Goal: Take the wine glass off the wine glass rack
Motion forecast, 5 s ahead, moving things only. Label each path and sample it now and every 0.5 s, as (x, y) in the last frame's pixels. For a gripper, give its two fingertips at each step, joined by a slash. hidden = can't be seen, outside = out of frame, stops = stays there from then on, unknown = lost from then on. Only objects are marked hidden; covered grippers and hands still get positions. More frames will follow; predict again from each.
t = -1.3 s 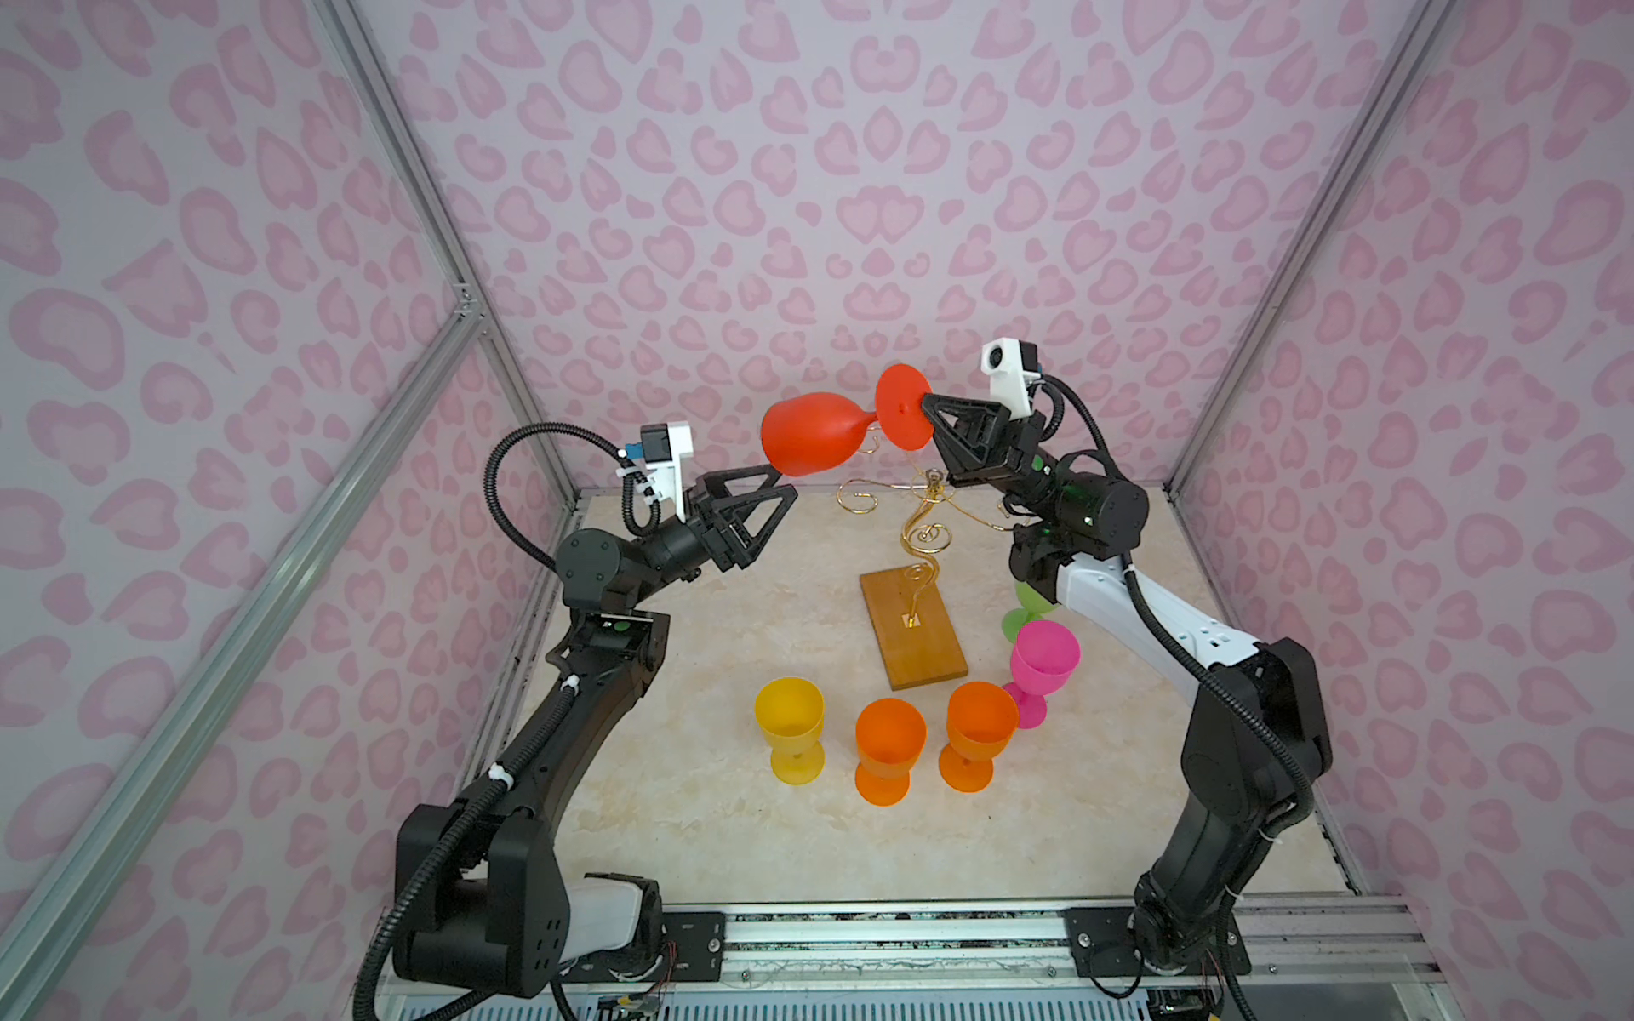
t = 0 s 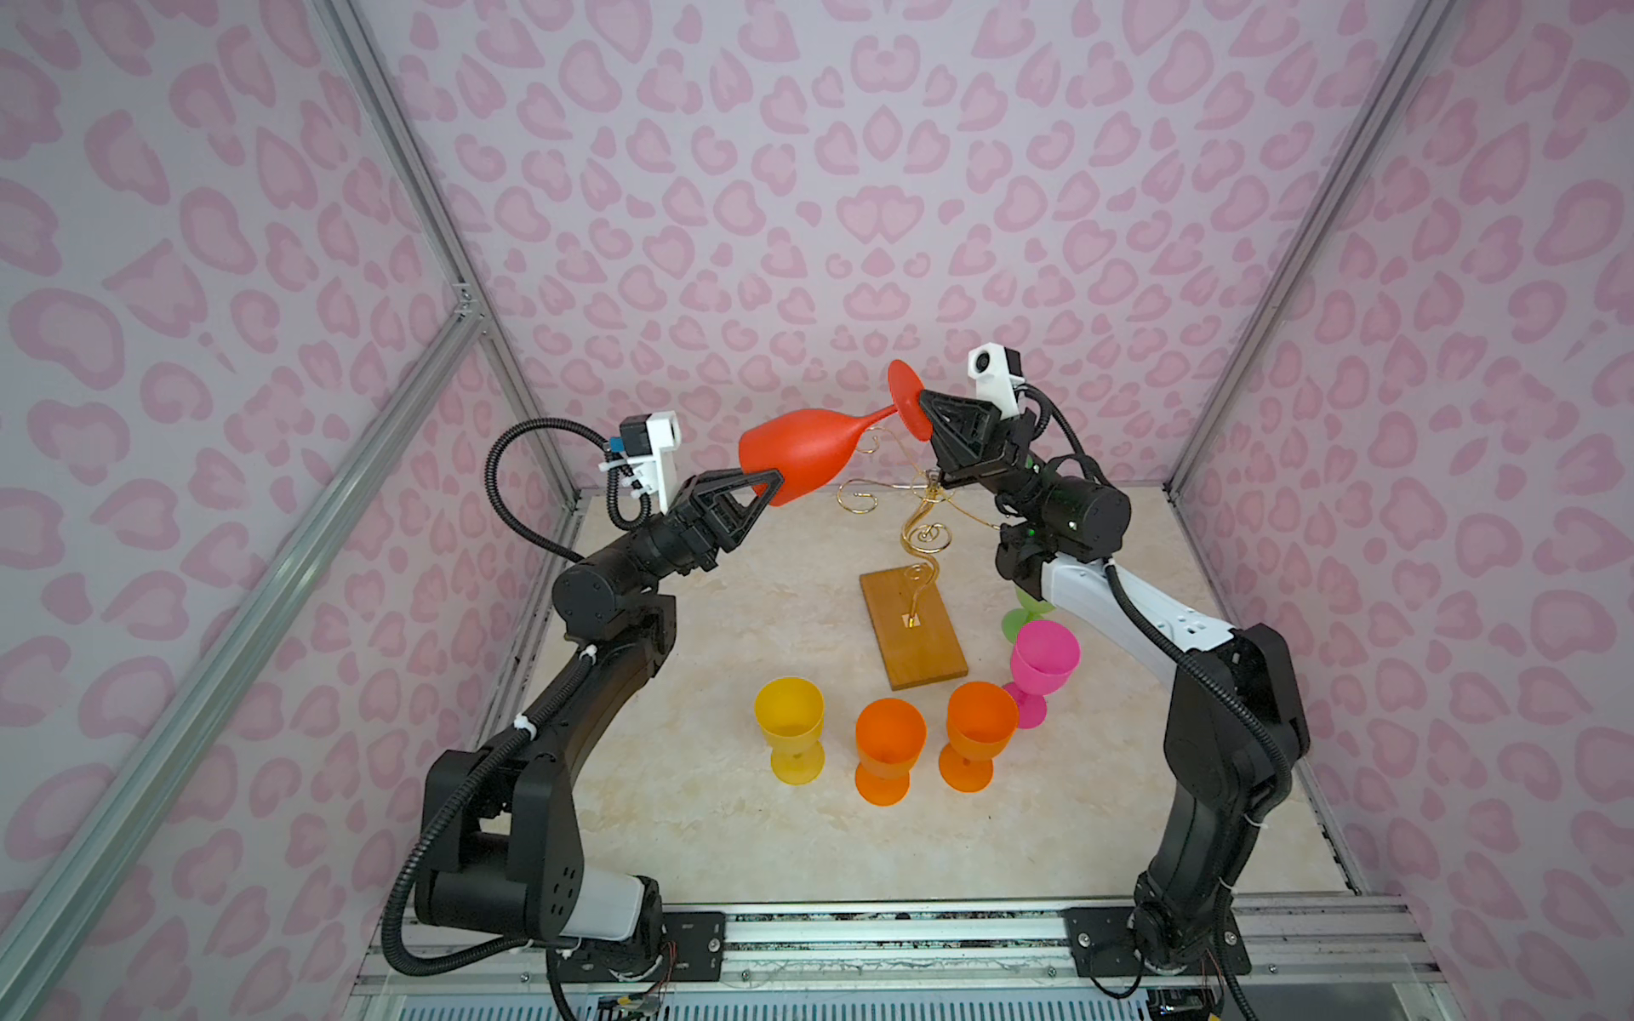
red wine glass: (820, 442) (807, 443) (785, 441) (725, 426) (737, 510) (761, 582) (773, 610) stops
robot's left gripper: (782, 472)/(781, 477) (779, 478)/(778, 480) (760, 484)/(760, 487) (721, 451)/(723, 452) (733, 518)/(736, 517) (773, 572)/(776, 571) (792, 596)/(794, 596) (793, 611)/(798, 612) (790, 613)/(805, 614) (785, 597)/(808, 598) (729, 557)/(771, 557)
robot's right gripper: (919, 398)/(918, 398) (933, 382)/(918, 389) (1003, 359)/(988, 365) (1053, 402)/(1061, 407) (1067, 456)/(1081, 462) (1068, 466)/(1082, 472) (1072, 480)/(1087, 486) (1075, 486)/(1089, 492) (1077, 487)/(1091, 493) (1078, 489)/(1091, 495) (1092, 489)/(1106, 496)

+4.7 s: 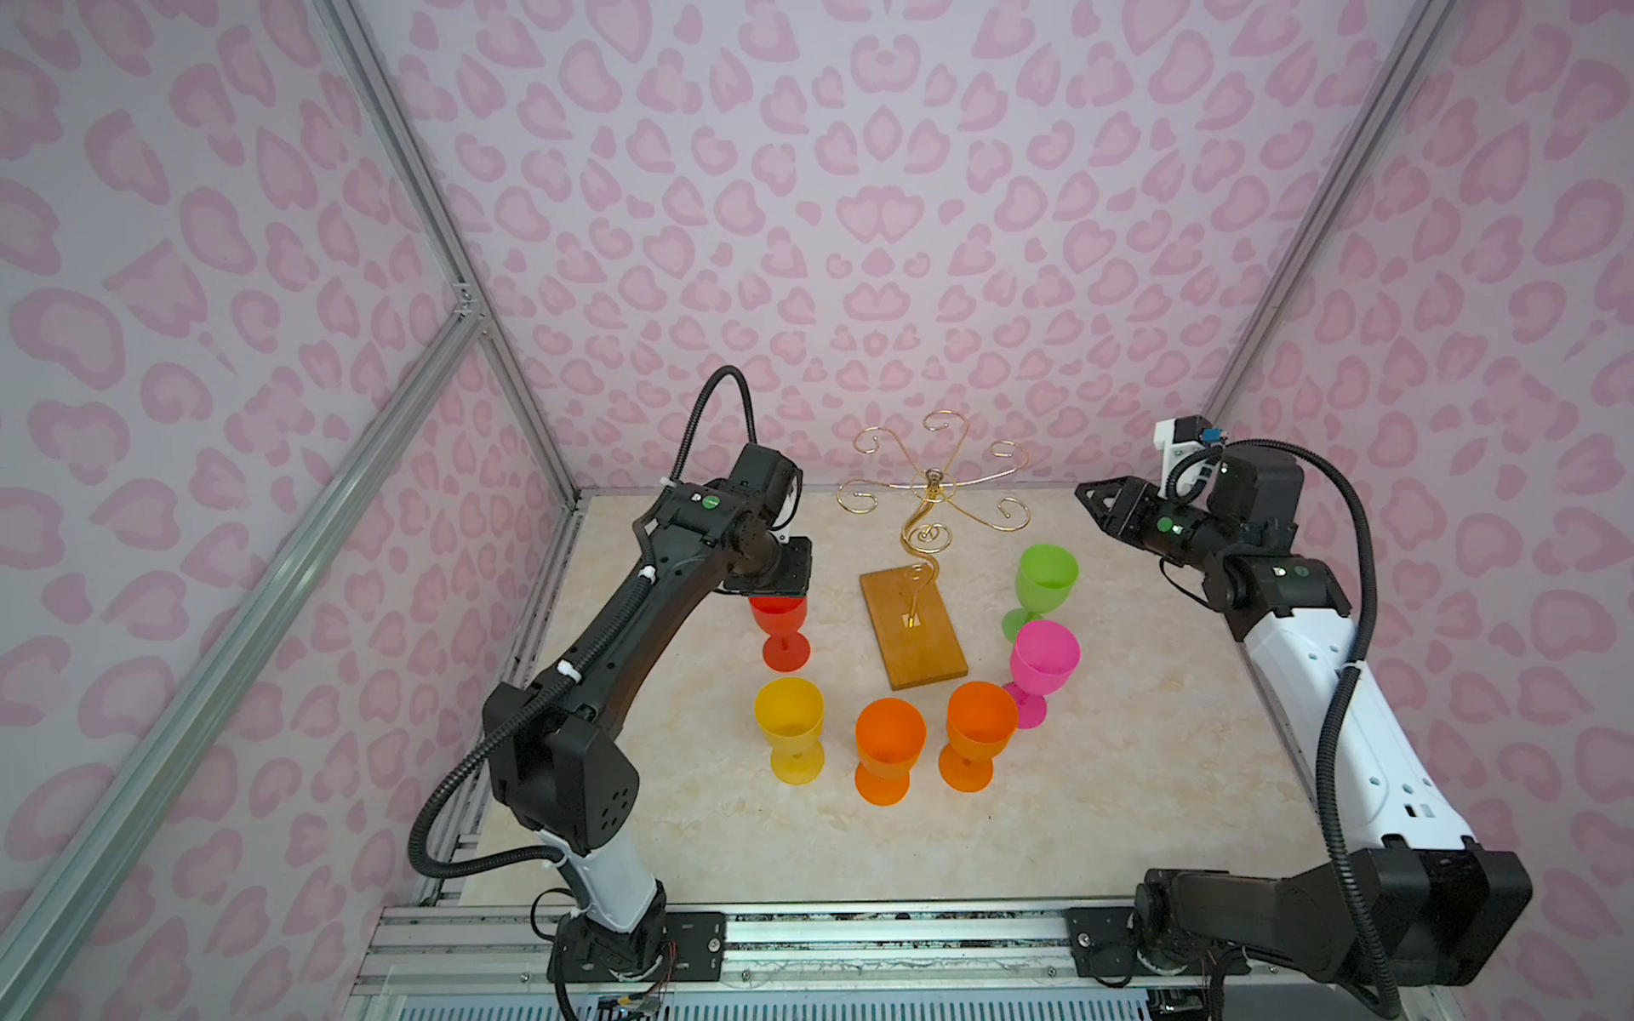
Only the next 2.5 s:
robot's left gripper: (779, 583)/(808, 583) (649, 563)/(716, 562) (588, 610)/(665, 594) (607, 649)/(673, 635) (609, 637)/(673, 623) (611, 633)/(675, 619)
robot's right gripper: (1079, 489)/(1092, 495) (1103, 502)/(1120, 507) (1109, 555)/(1165, 567) (1109, 582)/(1175, 596) (1108, 616)/(1176, 630) (1089, 620)/(1153, 630)

